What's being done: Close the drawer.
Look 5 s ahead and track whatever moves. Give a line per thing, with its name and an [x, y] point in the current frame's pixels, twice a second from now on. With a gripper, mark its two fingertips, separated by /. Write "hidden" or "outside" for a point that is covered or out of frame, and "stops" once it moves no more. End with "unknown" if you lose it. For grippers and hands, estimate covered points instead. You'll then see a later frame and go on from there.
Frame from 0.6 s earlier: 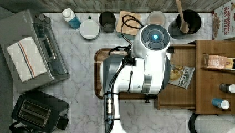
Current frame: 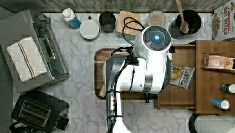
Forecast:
wooden drawer with black handle: [177, 76] [177, 76] [177, 76] [177, 76] [177, 76] [177, 76] [179, 76] [185, 76] [198, 76] [210, 76] [210, 76]
gray bag of potato chips: [177, 75] [177, 75] [177, 75] [177, 75] [177, 75] [177, 75] [179, 75] [182, 75] hidden hidden hidden
gripper: [139, 63]/[137, 60] [140, 61]/[137, 60] [141, 67]/[138, 67] [138, 71]/[135, 71] [138, 71]/[135, 71] [139, 77]/[136, 77] [144, 77]/[141, 77] [153, 74]/[151, 74] [171, 74]/[168, 74] [184, 74]/[181, 75] [184, 74]/[180, 74]

